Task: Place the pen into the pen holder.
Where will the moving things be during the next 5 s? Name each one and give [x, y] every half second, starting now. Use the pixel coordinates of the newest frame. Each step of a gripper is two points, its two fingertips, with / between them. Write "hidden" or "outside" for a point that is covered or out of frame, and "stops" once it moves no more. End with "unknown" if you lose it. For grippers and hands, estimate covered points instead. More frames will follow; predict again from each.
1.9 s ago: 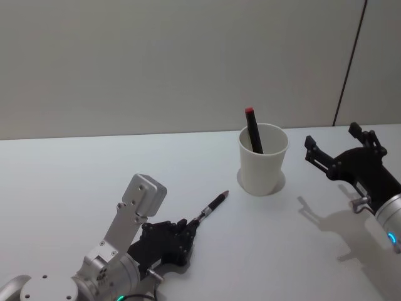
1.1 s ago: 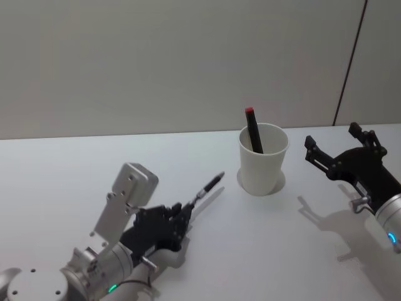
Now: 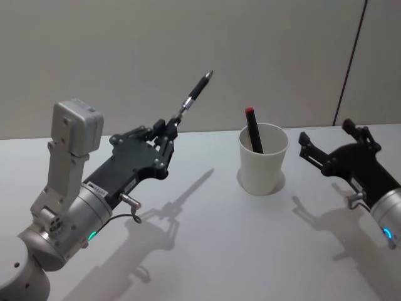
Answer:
black and silver pen: [184, 109] [182, 100] [182, 97] stops
robot's left gripper: [165, 126]/[173, 131] [163, 119]/[171, 123] stops
robot's right gripper: [302, 135]/[344, 122] [273, 118]/[312, 107] [239, 92]/[274, 87] [219, 81]/[251, 79] [209, 99]/[243, 96] [203, 96]/[234, 97] [208, 76]/[232, 86] [198, 67]/[217, 85] [178, 68]/[196, 90] [168, 64]/[186, 86] [170, 63]/[187, 86]

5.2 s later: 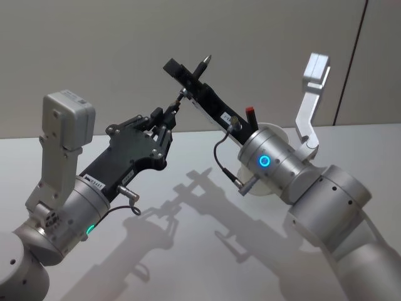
black and silver pen: [182, 97] [182, 97] [182, 97] [182, 97] [182, 97] [182, 97] [183, 98] [183, 98] [183, 98] [206, 70] [235, 48]
robot's left gripper: [163, 116]/[171, 120] [163, 116]/[171, 120] [163, 116]/[171, 120] [163, 116]/[171, 120] [163, 116]/[171, 120] [163, 116]/[171, 120] [163, 116]/[171, 120] [161, 114]/[173, 120] [152, 108]/[184, 124] [146, 106]/[189, 128] [146, 106]/[189, 128]
robot's right gripper: [169, 63]/[187, 85] [172, 65]/[189, 87] [169, 65]/[187, 87] [167, 66]/[184, 87] [169, 70]/[179, 82] [174, 76]/[177, 79] [174, 76]/[177, 79] [174, 76]/[177, 80] [174, 76]/[177, 79] [195, 49]/[198, 52] [230, 17]/[234, 19]

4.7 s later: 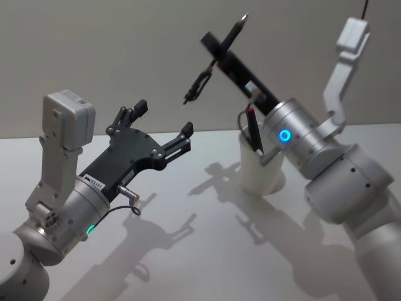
black and silver pen: [216, 60] [248, 40] [270, 32] [288, 34] [299, 48] [295, 82] [288, 90] [288, 72] [278, 80] [266, 95] [261, 100]
robot's right gripper: [210, 34]/[213, 37] [243, 8]/[248, 9] [263, 1]/[270, 1] [275, 11]/[282, 8] [282, 33]/[289, 28] [278, 71]/[284, 65] [270, 83]/[276, 77] [270, 55]/[277, 50] [267, 69]/[272, 64] [251, 87]/[256, 83] [244, 87]/[249, 84]

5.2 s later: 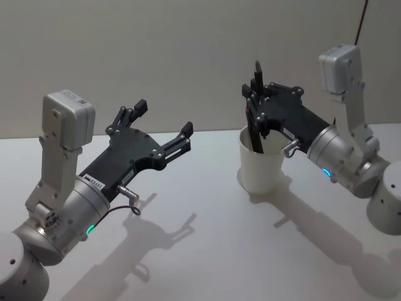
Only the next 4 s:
black and silver pen: [261, 100] [254, 136] [264, 140] [270, 143] stops
robot's left gripper: [146, 106]/[189, 128] [146, 106]/[189, 128] [146, 106]/[189, 128] [146, 106]/[189, 128] [146, 106]/[189, 128] [147, 106]/[190, 128] [159, 106]/[200, 127] [166, 106]/[206, 126] [166, 106]/[206, 126]
robot's right gripper: [245, 87]/[251, 83] [242, 87]/[255, 79] [234, 92]/[264, 73] [243, 93]/[281, 70] [297, 101]/[340, 80] [314, 120]/[357, 102] [309, 139]/[351, 125] stops

